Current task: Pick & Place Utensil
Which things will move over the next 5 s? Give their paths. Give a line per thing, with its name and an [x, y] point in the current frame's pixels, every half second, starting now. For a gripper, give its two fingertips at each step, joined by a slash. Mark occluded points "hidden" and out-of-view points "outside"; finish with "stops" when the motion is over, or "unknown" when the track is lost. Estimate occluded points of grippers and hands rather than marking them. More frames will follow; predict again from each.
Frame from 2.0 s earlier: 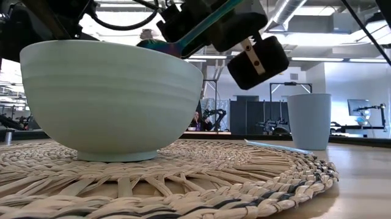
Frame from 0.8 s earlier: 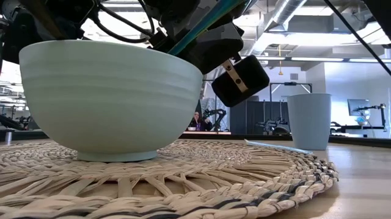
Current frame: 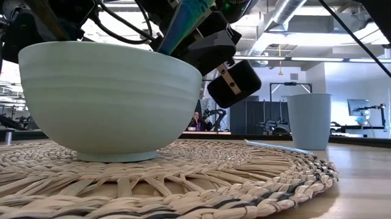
light blue cup: [309, 121] [309, 121] [309, 121] [309, 121] [309, 121] [309, 121] [309, 121] [309, 121] [309, 121] [303, 118] [285, 104]
robot's left gripper: [91, 84]/[75, 79] [91, 84]/[75, 79] [92, 83]/[75, 78] [92, 82]/[75, 77] [100, 68]/[84, 62] [118, 31]/[103, 26] outside [178, 4]/[177, 0] [185, 37]/[186, 35] [184, 35]/[185, 31] [183, 29]/[184, 26]
robot's right gripper: [180, 40]/[185, 47] [180, 25]/[185, 32] outside [217, 49]/[220, 53] [264, 52]/[266, 52] [300, 75]/[301, 76] [303, 62]/[303, 62] [314, 75]/[314, 75] [310, 85]/[310, 85] [303, 94]/[305, 95] [299, 105]/[300, 105]

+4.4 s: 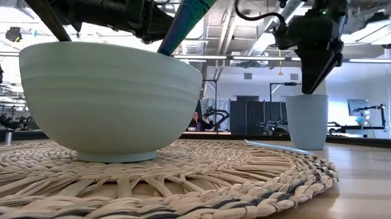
light blue cup: [307, 121] [289, 107] [271, 93] [253, 80] [238, 66] [232, 90] [230, 106] [228, 110] stops
robot's left gripper: [184, 35]/[185, 31] [183, 31]/[185, 28] [182, 28]/[184, 24] stops
robot's right gripper: [304, 93]/[306, 95] [298, 101]/[300, 102] [296, 103]/[297, 103] [246, 52]/[246, 53] [232, 30]/[232, 30] [228, 63]/[228, 63] [219, 86]/[219, 87] [214, 84]/[217, 87] [217, 82]/[219, 86] [211, 65]/[213, 69] [233, 36]/[234, 39]

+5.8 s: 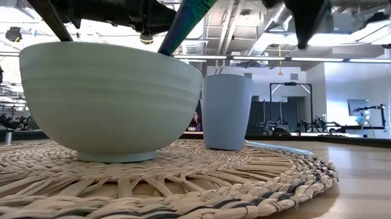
wrapped blue straw: [279, 147] [279, 147] [279, 147] [279, 147] [278, 147] [278, 148] [277, 148] [292, 124] [283, 67] [267, 31] [246, 32]
robot's right gripper: [300, 49]/[301, 50] [299, 111]/[302, 113] [304, 106]/[307, 108] [285, 79]/[288, 81] [261, 123]/[265, 124] [248, 139]/[251, 140] [242, 144]/[246, 145] [245, 144]/[246, 144] [236, 71]/[236, 71] outside outside

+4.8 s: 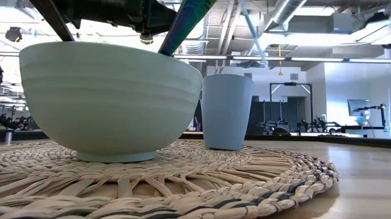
wrapped blue straw: [252, 29] [237, 35] [224, 55] [213, 60] [203, 65] [204, 76] [210, 85] stops
robot's left gripper: [182, 27]/[184, 23] [182, 27]/[184, 23] [182, 27]/[184, 23] [182, 27]/[184, 23] [182, 27]/[184, 23] [182, 27]/[184, 23] [182, 27]/[184, 23] [182, 27]/[184, 23] outside outside outside
robot's right gripper: outside outside outside outside outside outside/[188, 3] outside outside/[188, 5] outside outside outside

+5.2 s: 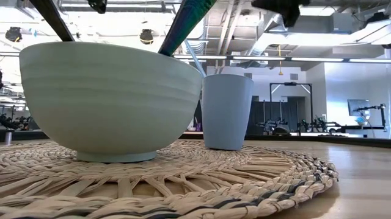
robot's left gripper: outside outside [97, 1]/outside [98, 21]/[83, 5] [99, 27]/[84, 11] [101, 34]/[87, 18] [105, 50]/[91, 36] [106, 69]/[93, 57] [106, 78]/[93, 66] stops
robot's right gripper: outside/[251, 2] outside/[270, 5] [289, 14]/[285, 24] [302, 25]/[297, 35] [313, 33]/[307, 42] [312, 41]/[306, 49] [321, 41]/[311, 49] [337, 38]/[322, 47] stops

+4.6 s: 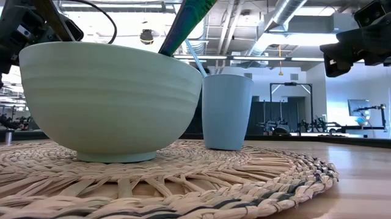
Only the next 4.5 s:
robot's left gripper: [106, 78]/[93, 66] [106, 78]/[93, 66] [106, 78]/[93, 66] [106, 69]/[92, 57] [96, 66]/[80, 55] [93, 66]/[76, 55] stops

